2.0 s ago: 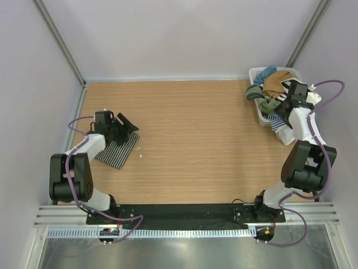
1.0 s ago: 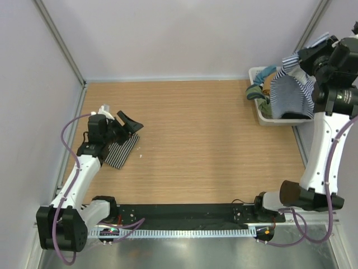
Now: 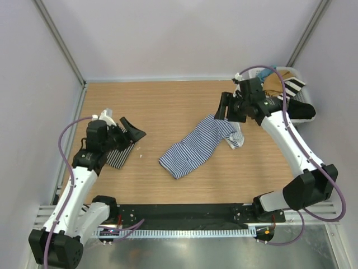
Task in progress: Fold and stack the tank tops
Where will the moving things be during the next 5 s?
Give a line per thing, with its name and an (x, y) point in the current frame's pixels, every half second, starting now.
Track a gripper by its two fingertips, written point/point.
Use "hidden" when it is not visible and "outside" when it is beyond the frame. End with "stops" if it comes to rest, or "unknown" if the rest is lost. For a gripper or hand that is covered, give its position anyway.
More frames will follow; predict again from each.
blue and white striped tank top: (200, 146) (200, 146) (200, 146) (202, 147) (215, 157) (205, 163) stops
robot's left gripper: (135, 140)/(145, 133) (162, 162)/(174, 161) (184, 170)/(195, 174) (184, 174)/(185, 175) (206, 166)/(207, 166) (162, 162)/(167, 160) (173, 150)/(186, 151) (186, 148)/(199, 149) (195, 135)/(205, 137) (197, 144)/(201, 145) (193, 144)/(200, 146)
robot's right gripper: (215, 117)/(227, 119) (222, 144)/(233, 146) (225, 140)/(235, 142) (231, 137)/(241, 141) (236, 134)/(245, 138) (232, 134)/(243, 140) (227, 145)/(237, 149) (226, 154)/(235, 158) (227, 152)/(233, 155) stops

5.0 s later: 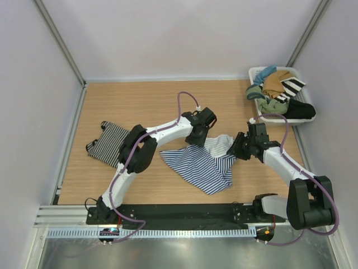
blue and white striped tank top: (204, 164) (204, 164) (204, 164) (202, 162) (201, 160) (195, 145) (181, 126) (175, 132) (175, 132) (171, 132) (181, 109)
robot's left gripper: (193, 144)/(200, 146) (194, 143)/(203, 145) (201, 144)/(203, 145) (199, 144)/(203, 145) (199, 144)/(199, 144) (178, 121)/(178, 121) (142, 120)/(142, 120) (139, 126)/(139, 125) (140, 126)/(140, 126) (137, 125)/(137, 125) (130, 101)/(130, 101)
robot's right gripper: (227, 152)/(232, 155) (227, 153)/(232, 155) (227, 153)/(232, 155) (227, 153)/(232, 155) (229, 152)/(230, 153) (222, 132)/(222, 132) (197, 97)/(208, 100) (208, 139)/(213, 140) (202, 143)/(208, 145) (208, 139)/(208, 139) (225, 95)/(225, 95)

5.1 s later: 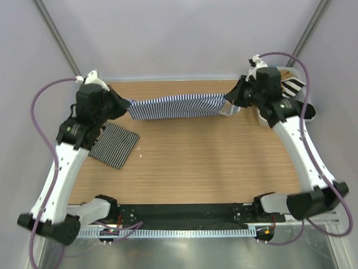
blue and white striped tank top: (182, 106) (191, 145) (196, 147) (198, 147) (198, 147) (199, 145) (202, 142) (202, 142) (198, 141) (191, 141) (189, 141)
robot's left gripper: (129, 102)/(129, 102) (128, 109)/(128, 109) (143, 104)/(153, 97) (148, 118)/(157, 113) (152, 135)/(158, 132) (152, 136)/(156, 134) (151, 139)/(156, 137) (153, 134)/(154, 134) (144, 133)/(144, 133) (137, 132)/(137, 132) (137, 132)/(137, 132)
robot's right gripper: (227, 97)/(227, 97) (237, 105)/(237, 105) (221, 94)/(233, 100) (230, 115)/(240, 120) (228, 132)/(238, 135) (234, 129)/(234, 129) (237, 121)/(238, 121) (236, 120)/(239, 121) (231, 120)/(238, 122) (214, 123)/(222, 123) (217, 122)/(222, 122)

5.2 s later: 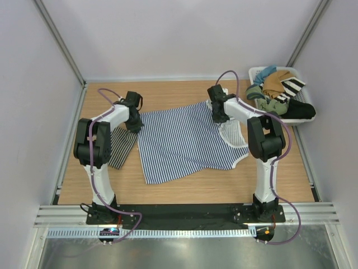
robot's left gripper: (137, 132)/(137, 132) (138, 132)/(138, 132) (138, 131)/(138, 131) (139, 125)/(141, 124) (136, 123)/(140, 121) (136, 118)/(140, 116) (140, 109)/(144, 107) (138, 109)/(146, 106) (141, 107)/(145, 105) stops
robot's right gripper: (219, 122)/(221, 122) (226, 106)/(226, 106) (232, 107)/(243, 109) (229, 102)/(239, 104) (233, 110)/(234, 110) (234, 103)/(240, 104) (229, 101)/(234, 102) (213, 99)/(219, 101) (212, 102)/(215, 103) stops

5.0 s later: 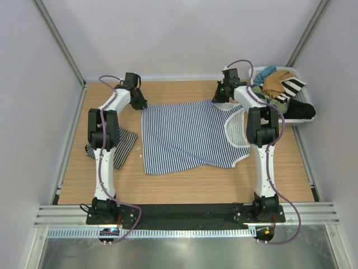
robot's left gripper: (144, 108)/(146, 107) (144, 108)/(144, 108) (142, 102)/(143, 102) (140, 118)/(146, 115) (134, 157)/(143, 152) (140, 171)/(149, 167) (147, 171)/(153, 168) (151, 167)/(154, 166) (151, 166)/(151, 166) (145, 167)/(145, 167) (141, 167)/(142, 167)
robot's right gripper: (212, 102)/(212, 102) (213, 98)/(213, 98) (212, 87)/(220, 90) (220, 108)/(228, 112) (235, 135)/(246, 140) (235, 154)/(242, 158) (234, 154)/(240, 157) (237, 152)/(237, 153) (238, 146)/(241, 147) (240, 144)/(246, 148) (249, 147)/(251, 148)

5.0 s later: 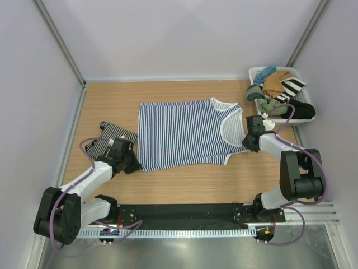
blue and white striped tank top: (191, 134) (191, 134) (191, 134) (191, 134) (191, 134) (191, 133) (192, 129) (192, 126) stops
robot's left gripper: (141, 167)/(141, 167) (142, 168)/(142, 168) (142, 168)/(142, 168) (142, 168)/(142, 168) (142, 166)/(142, 166) (142, 161)/(142, 161) (142, 148)/(142, 148) (141, 137)/(141, 137) (143, 129)/(143, 129) (136, 130)/(145, 122) (138, 144)/(143, 141)
robot's right gripper: (248, 147)/(249, 147) (243, 141)/(251, 145) (221, 162)/(226, 163) (219, 161)/(225, 163) (224, 162)/(224, 162) (227, 156)/(227, 156) (222, 143)/(222, 143) (220, 129)/(220, 129) (220, 126)/(220, 126) (220, 122)/(228, 124) (224, 137)/(229, 139)

